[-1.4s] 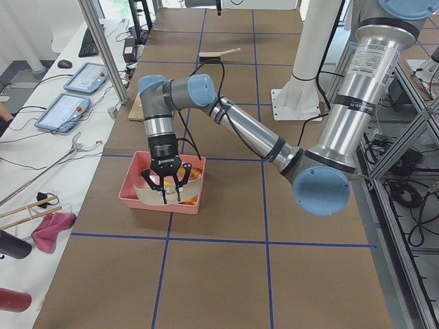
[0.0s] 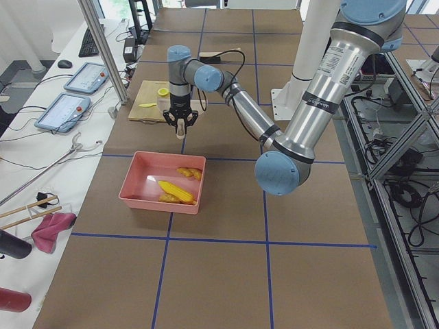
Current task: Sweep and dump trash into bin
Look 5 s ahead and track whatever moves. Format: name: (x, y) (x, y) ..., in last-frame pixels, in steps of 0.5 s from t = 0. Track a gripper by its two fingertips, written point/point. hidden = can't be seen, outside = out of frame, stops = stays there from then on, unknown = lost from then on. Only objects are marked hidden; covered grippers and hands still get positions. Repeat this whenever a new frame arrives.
beige dustpan: (181, 112) (190, 115) (199, 117) (203, 119) (206, 121) (207, 123) stops
robot's left gripper: (177, 133)/(185, 134) (193, 132)/(200, 132) (197, 135)/(204, 134) (198, 136)/(205, 136) (201, 137)/(207, 137) (200, 138)/(206, 139) (197, 138)/(208, 140) (191, 132)/(209, 134) (178, 128)/(197, 128) (156, 141)/(175, 135) (162, 177)/(174, 160)

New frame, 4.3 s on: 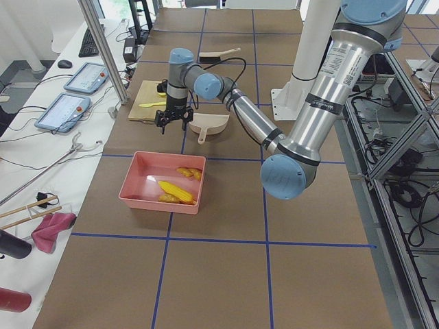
robot's left gripper: (164, 133)/(184, 130) (155, 156)/(171, 145) (173, 206)/(177, 183) (185, 236)/(183, 210) (187, 245)/(183, 219) (188, 251)/(185, 224) (187, 249)/(183, 223) (188, 254)/(184, 229) (184, 254)/(181, 228) stops

